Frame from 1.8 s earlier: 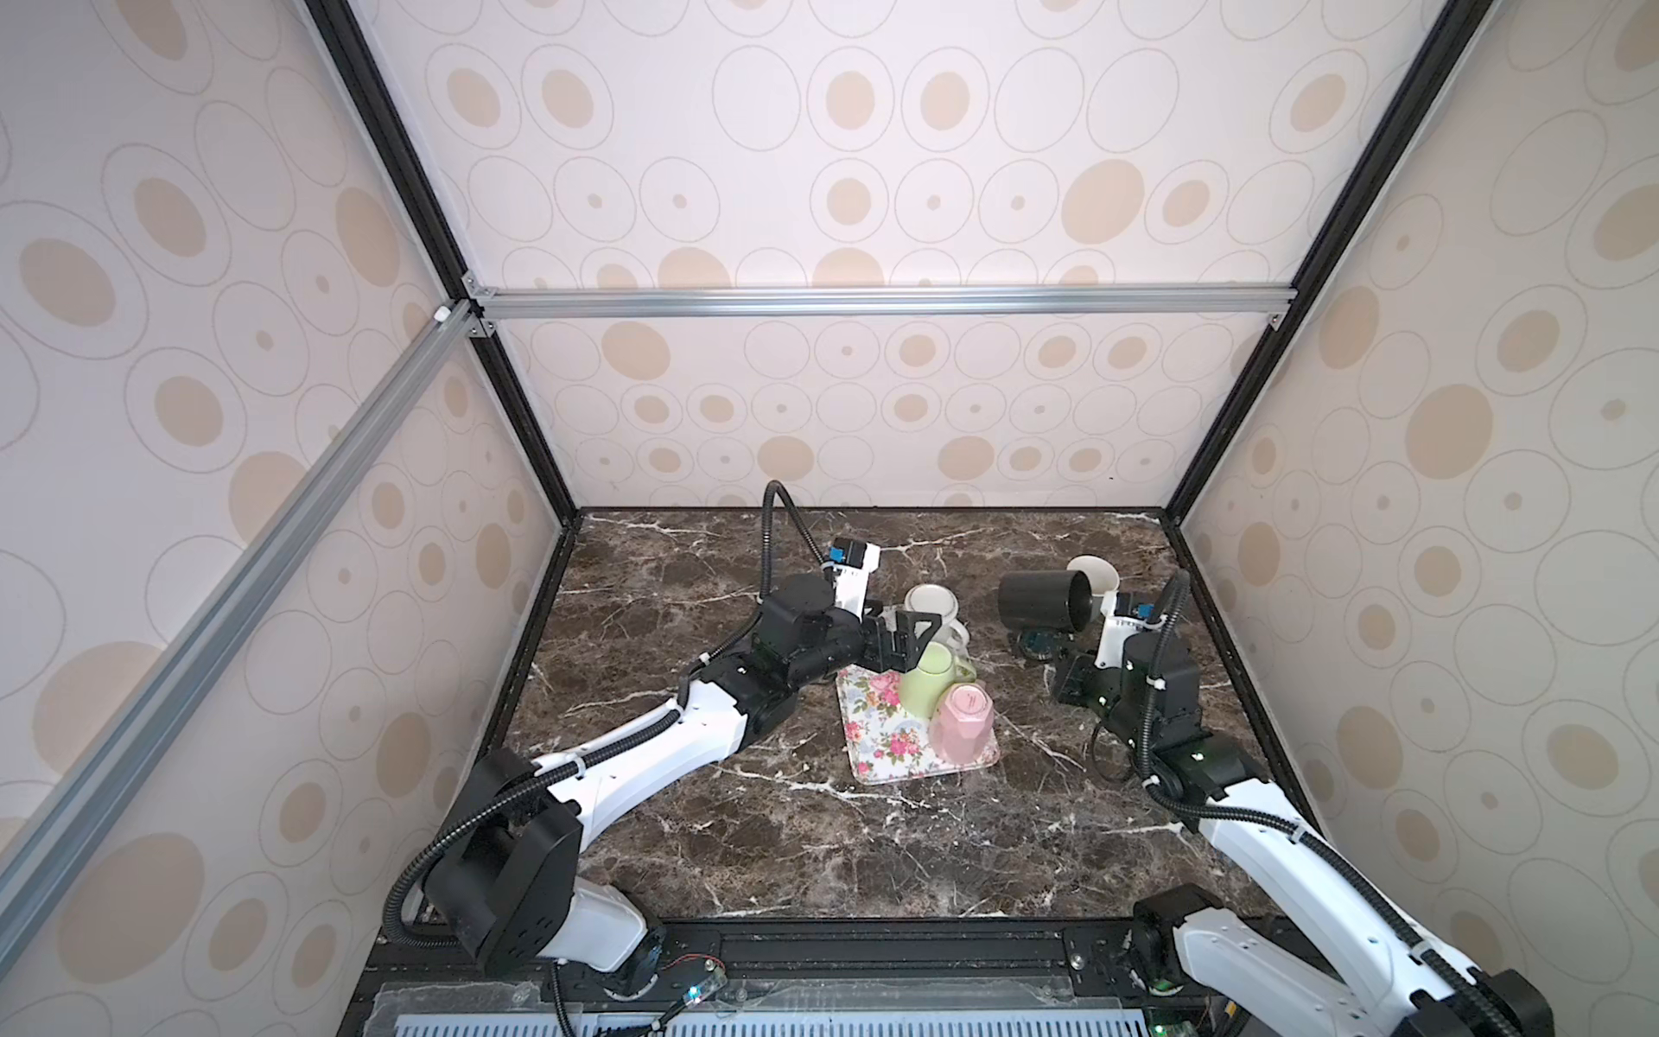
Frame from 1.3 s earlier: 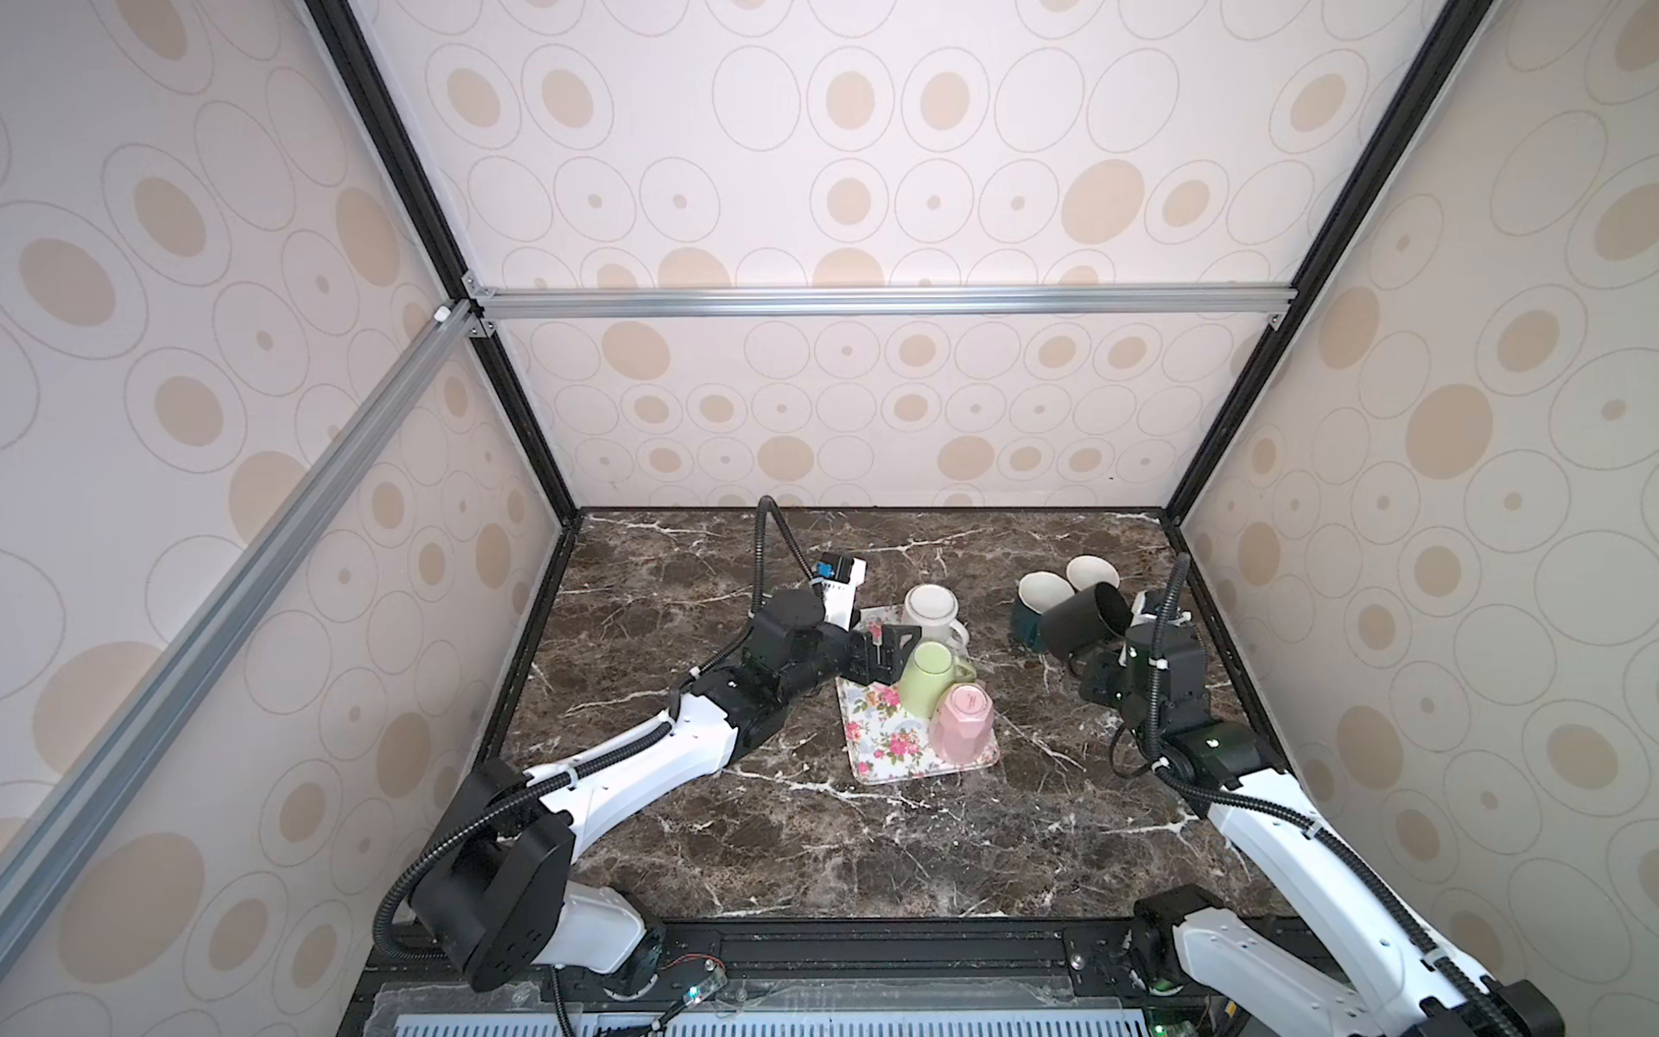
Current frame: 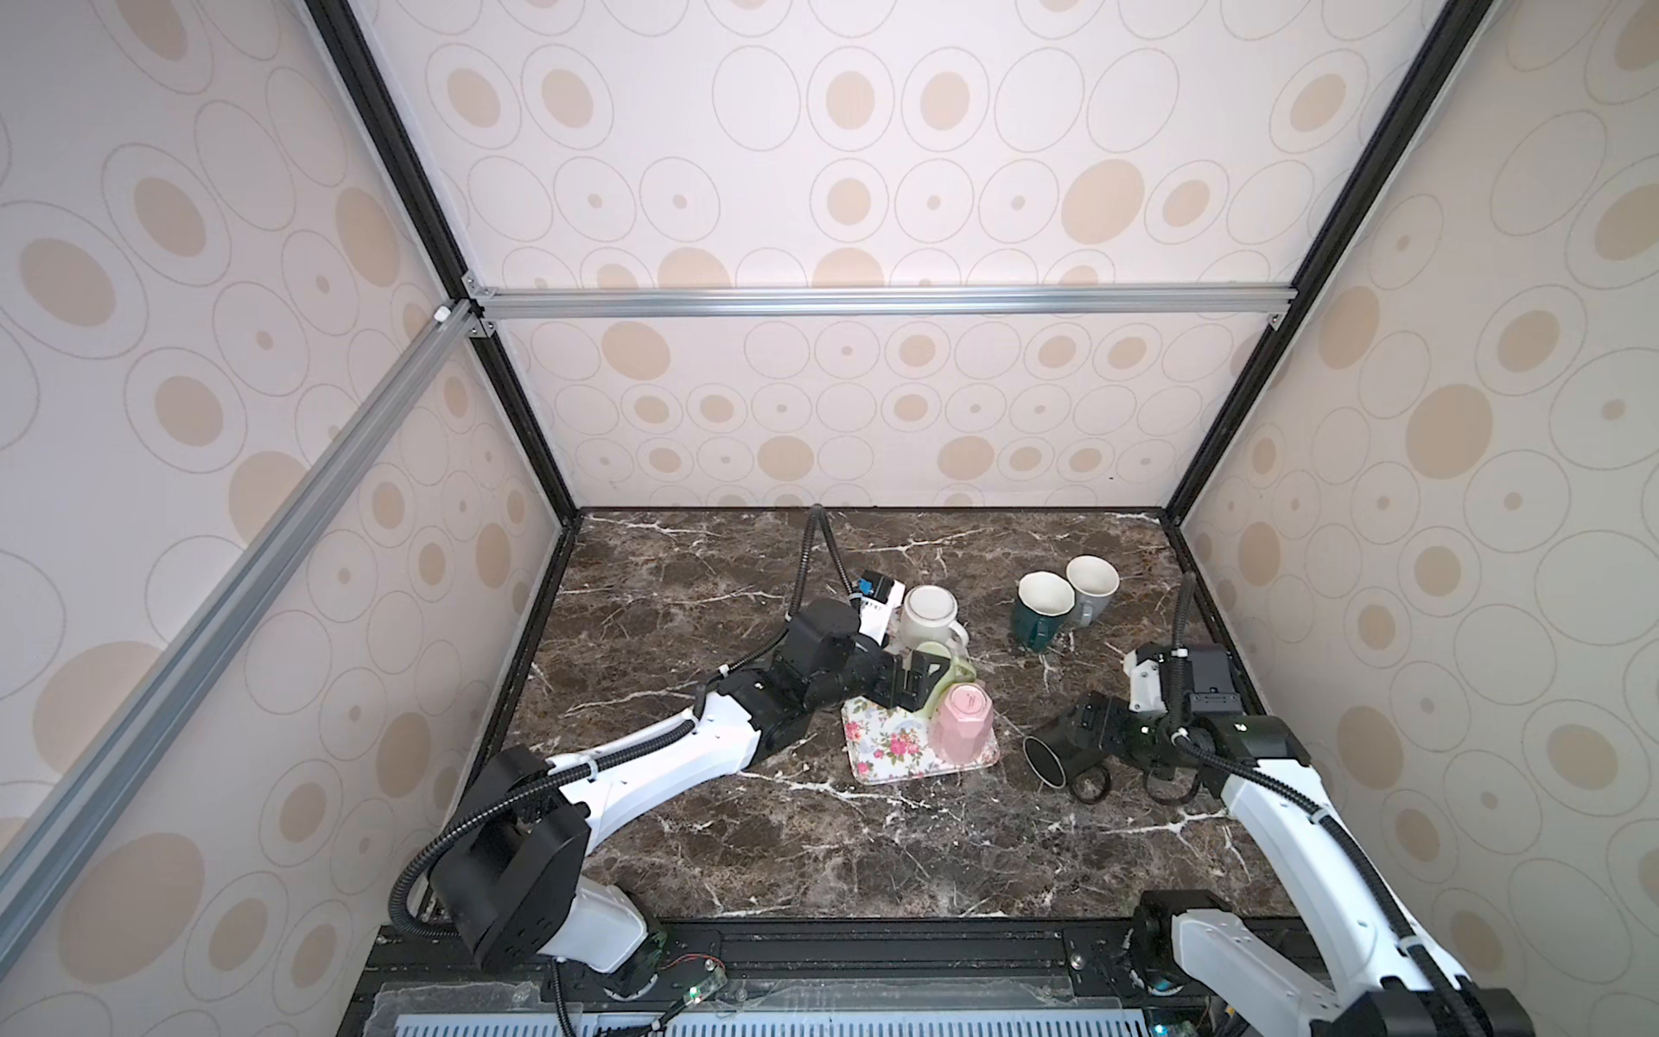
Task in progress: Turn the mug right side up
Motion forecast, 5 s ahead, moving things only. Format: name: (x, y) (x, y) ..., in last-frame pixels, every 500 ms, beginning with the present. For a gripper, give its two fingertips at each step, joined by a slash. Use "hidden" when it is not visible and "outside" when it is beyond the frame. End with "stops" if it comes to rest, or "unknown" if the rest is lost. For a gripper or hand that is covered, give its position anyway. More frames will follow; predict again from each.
black mug: (1071, 747) (1071, 747) (1071, 747) (1071, 747) (1064, 744) (1052, 731) (1047, 719) (1047, 712) (1049, 700) (1050, 688) (1052, 675)
light green mug: (931, 677) (929, 677) (926, 675) (920, 665) (911, 656) (893, 646) stops
pink mug: (962, 723) hidden hidden (957, 700) (952, 692) (936, 676) (928, 669) (926, 667) hidden hidden hidden
left gripper: (949, 661)/(931, 697) (1000, 727)/(978, 763) (1047, 773)/(1026, 807) (1073, 756)/(1049, 790) (1079, 740)/(1056, 774) (1066, 721)/(1046, 756) (1058, 711)/(1038, 747) (1055, 706)/(1035, 745) (1058, 699)/(1037, 736) (1062, 691)/(1041, 726) (1065, 682)/(1044, 716)
right gripper: (1076, 736)/(1086, 695) (1070, 739)/(1082, 698) (1065, 741)/(1078, 700) (1069, 741)/(1082, 700) (1069, 740)/(1082, 700) (1059, 740)/(1073, 706) (1047, 740)/(1062, 708) (1043, 728)/(1058, 699) (1043, 722)/(1058, 694) stops

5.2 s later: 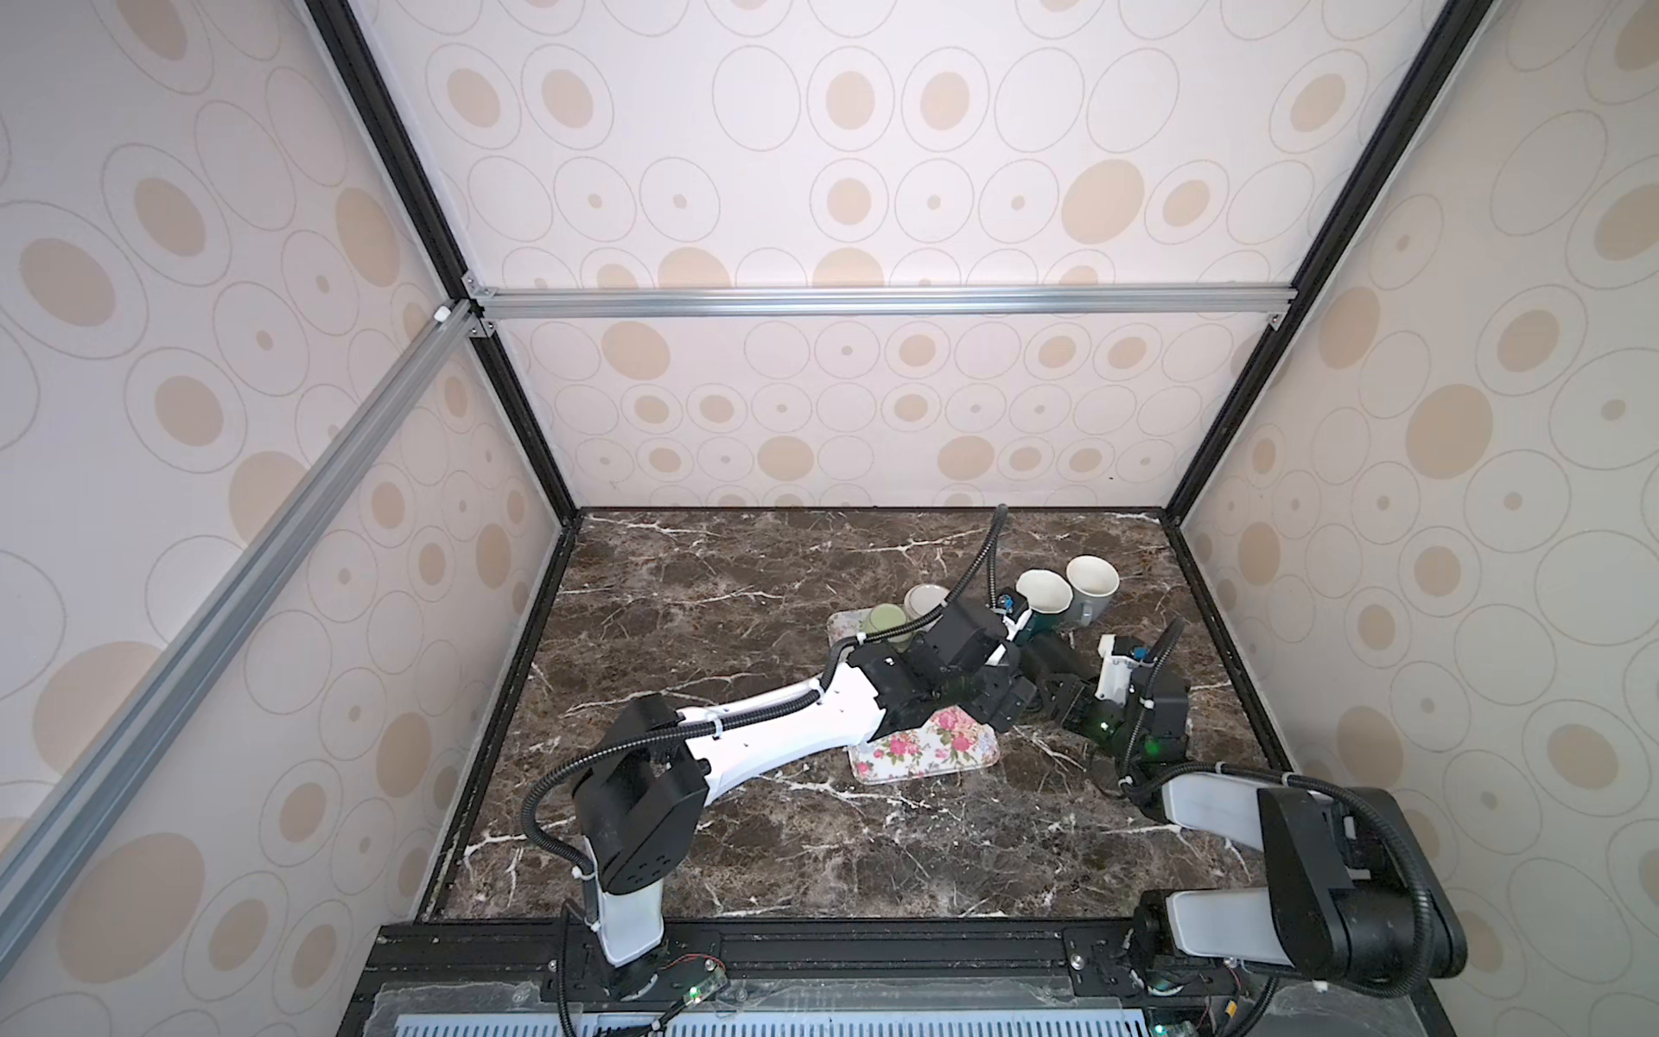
black mug: (1050, 669) (1041, 648) (1034, 638) (1041, 633) (1046, 635) (1052, 642) (1057, 654) stops
teal mug: (1040, 609) (1032, 597) (1025, 585) (1021, 581) (1021, 581) (1021, 581) (1021, 581) (1021, 581) (1021, 581) hidden hidden
left gripper: (1042, 690)/(1019, 726) (1022, 690)/(998, 730) (1013, 693)/(987, 734) (1003, 694)/(979, 736) (1001, 693)/(978, 734) (1001, 692)/(977, 734) (1001, 692)/(977, 734) (996, 688)/(973, 729) (980, 674)/(959, 717) stops
right gripper: (1045, 705)/(1060, 679) (1039, 678)/(1056, 657) (1036, 658)/(1050, 637) (1035, 634)/(1046, 612) (1037, 631)/(1051, 612) (1039, 632)/(1057, 621) (1042, 635)/(1060, 626) (1011, 624)/(1011, 594) (977, 649)/(978, 613) (954, 642)/(952, 608) (948, 638)/(943, 610)

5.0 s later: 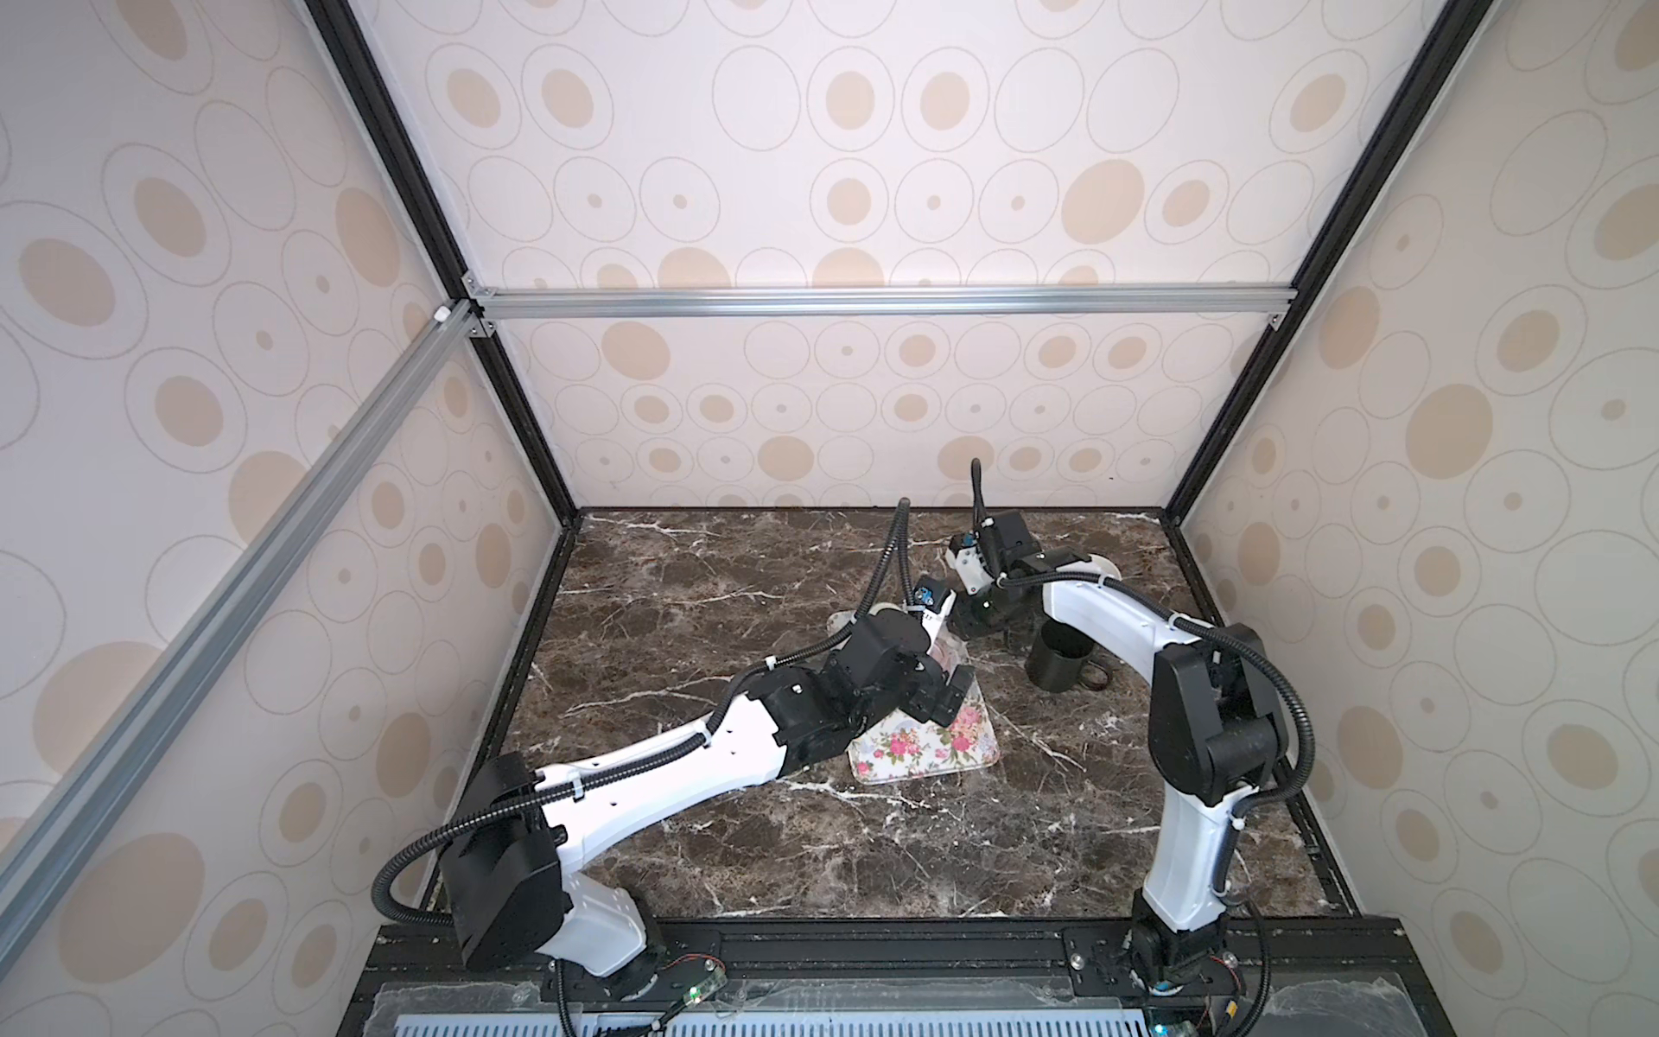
white mug with red interior: hidden hidden (921, 591) (925, 591) (952, 581) (978, 561) (975, 555) stops
left gripper: (975, 671)/(951, 723) (975, 671)/(951, 723) (974, 672)/(951, 726) (970, 674)/(946, 726) (952, 672)/(932, 723) (964, 650)/(935, 702) (938, 605)/(960, 647) (945, 611)/(964, 641) (961, 612)/(974, 628) stops
right gripper: (949, 638)/(943, 609) (943, 638)/(936, 614) (939, 625)/(934, 612) (943, 625)/(941, 612) (965, 613)/(965, 602) (989, 607)/(989, 597) (976, 602)/(981, 591) (979, 592)/(985, 581) (987, 598)/(992, 588) stops

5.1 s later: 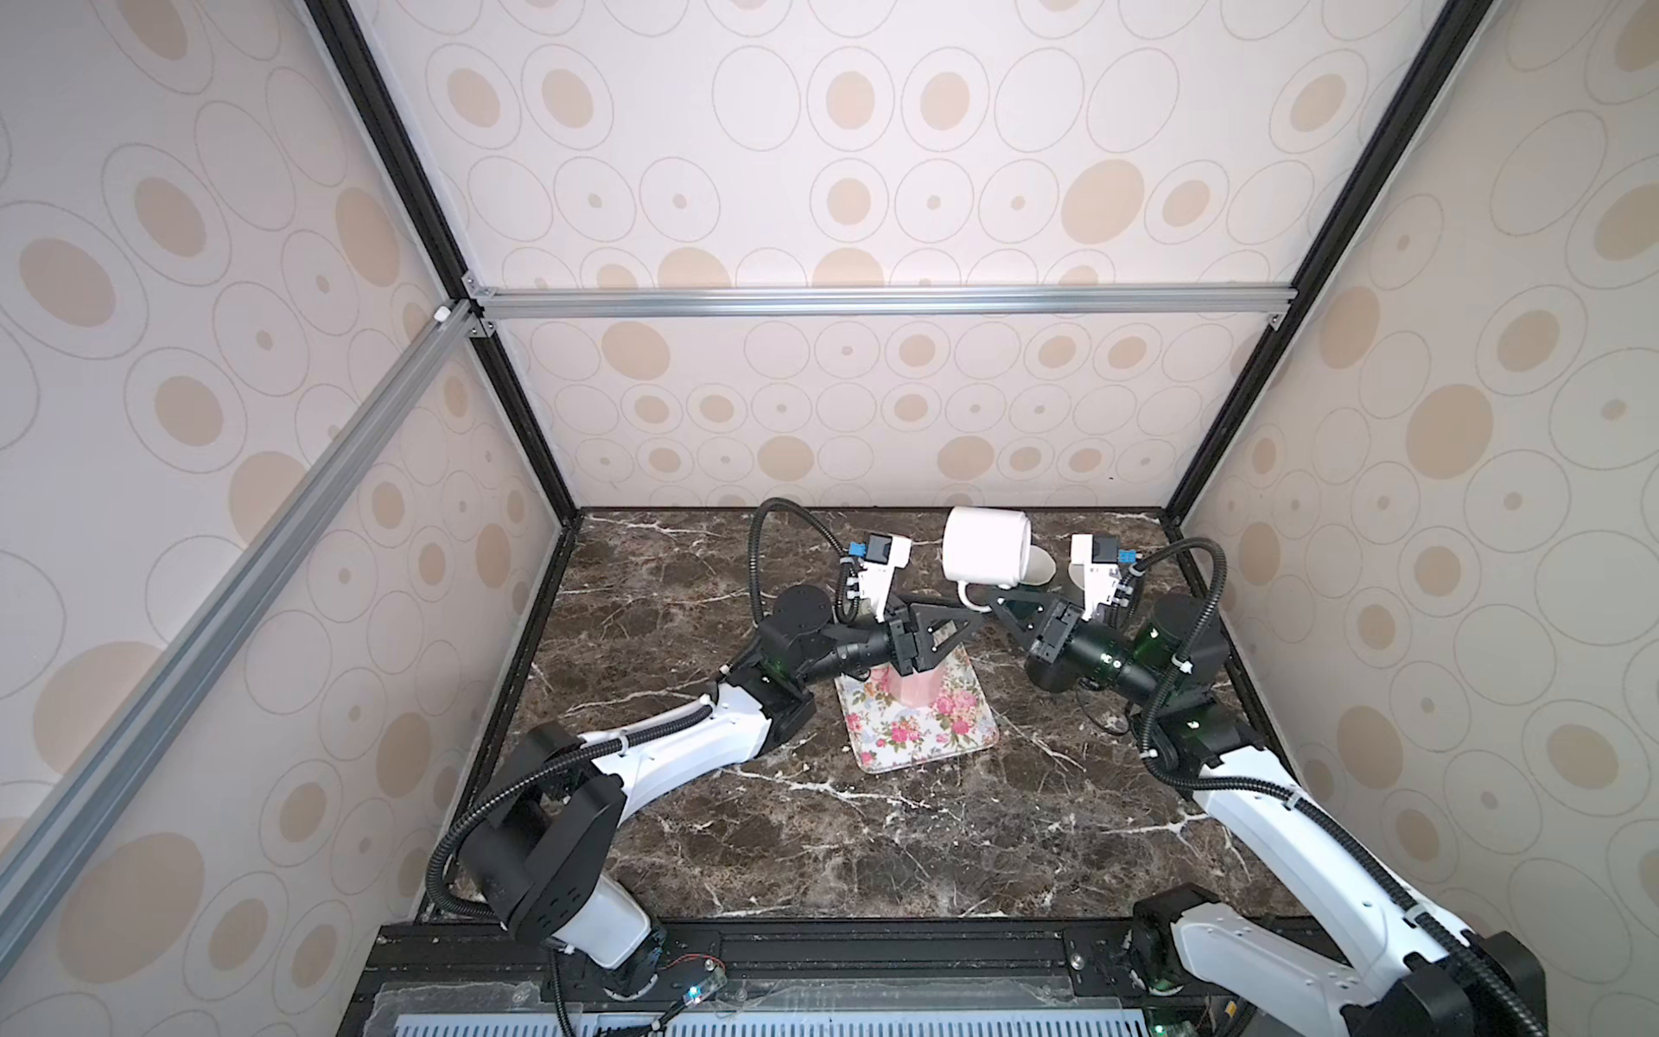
white mug with red interior: (985, 547) (985, 547) (980, 552) (980, 552) (982, 550) (984, 553) (976, 564) (948, 571) (897, 560) (843, 561) (791, 569)
left gripper: (962, 609)/(972, 625) (979, 600)/(984, 610) (975, 594)/(980, 607) (965, 591)/(968, 604) (963, 591)/(965, 602) (962, 593)/(963, 603) (954, 602)/(954, 610) (933, 608)/(931, 618) (880, 596)/(880, 606) (838, 587)/(841, 596) (804, 581)/(810, 588)
right gripper: (990, 604)/(995, 594) (988, 604)/(993, 594) (985, 604)/(990, 594) (980, 602)/(985, 591) (980, 601)/(985, 591) (980, 605)/(987, 594) (972, 622)/(985, 603) (993, 639)/(1003, 616) (1021, 668)/(1031, 641) (1028, 691)/(1039, 659) (1027, 709)/(1038, 674)

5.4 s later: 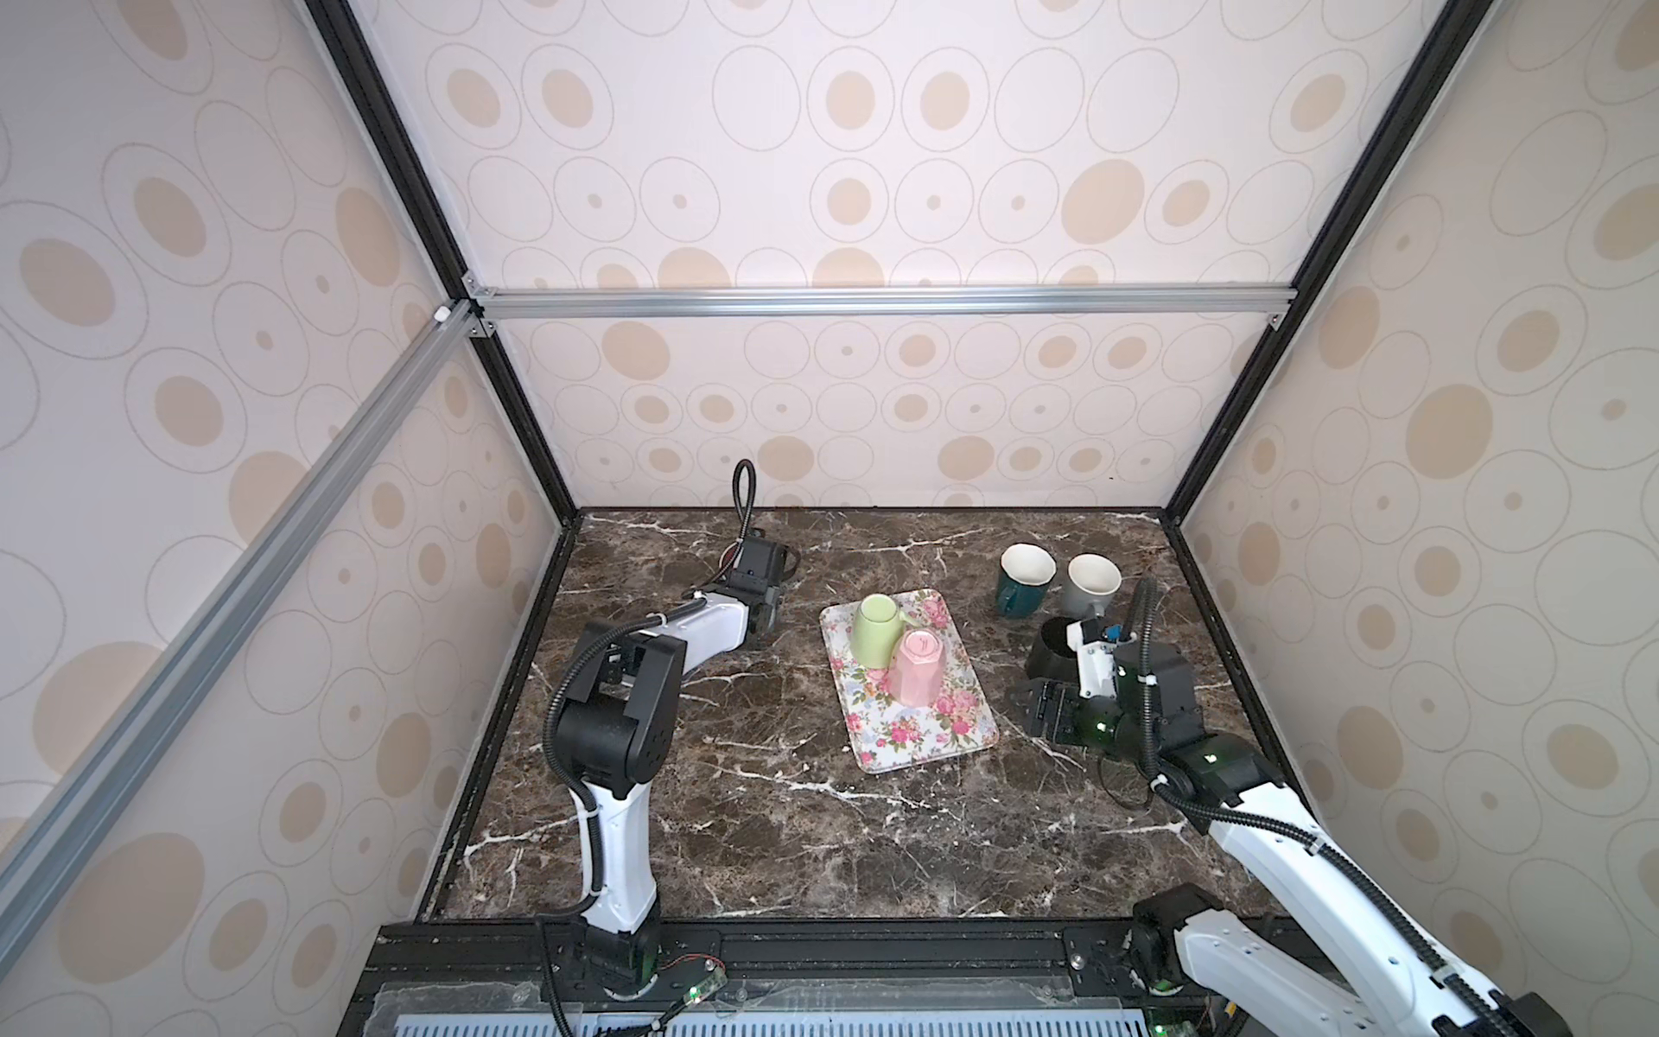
pink mug: (915, 666) (915, 666) (915, 666) (915, 666) (915, 666) (915, 681) (915, 699) (915, 717) (912, 722) (907, 722) (897, 718)
left gripper: (775, 576)/(783, 581) (773, 576)/(789, 581) (770, 576)/(795, 581) (803, 613)/(827, 637) (818, 637)/(835, 667) (823, 640)/(835, 674) (828, 640)/(836, 676) stops
right gripper: (1027, 726)/(1037, 687) (1017, 719)/(1026, 679) (1008, 712)/(1016, 671) (964, 652)/(970, 611) (927, 627)/(930, 590) (928, 646)/(930, 609) (937, 671)/(938, 635) (947, 697)/(947, 661) (947, 725)/(943, 691) (941, 745)/(932, 716) (926, 747)/(915, 722)

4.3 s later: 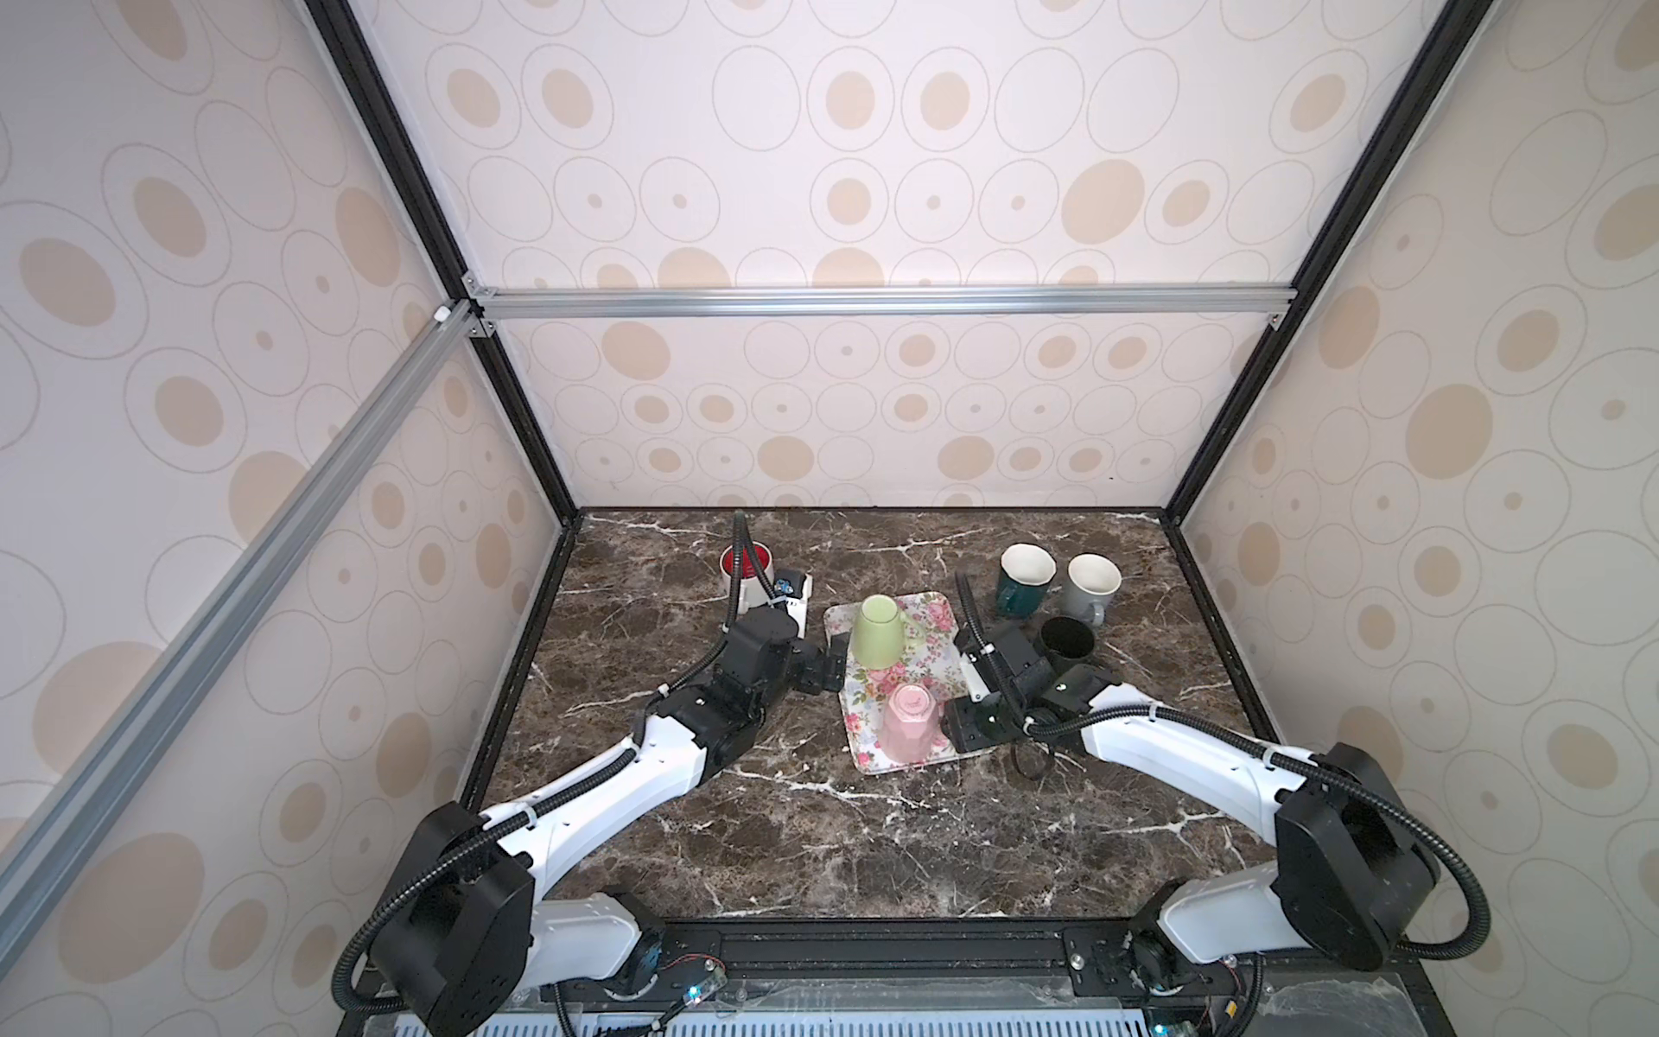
pink mug: (910, 723) (902, 721) (889, 715) (884, 713) (882, 712) (879, 710) (878, 709) (876, 708) (879, 703) stops
right gripper: (946, 741)/(938, 710) (933, 749)/(923, 723) (915, 744)/(904, 720) (911, 747)/(901, 726) (912, 749)/(902, 731) (905, 741)/(897, 723) (906, 738)/(898, 720) (907, 734)/(899, 716) stops

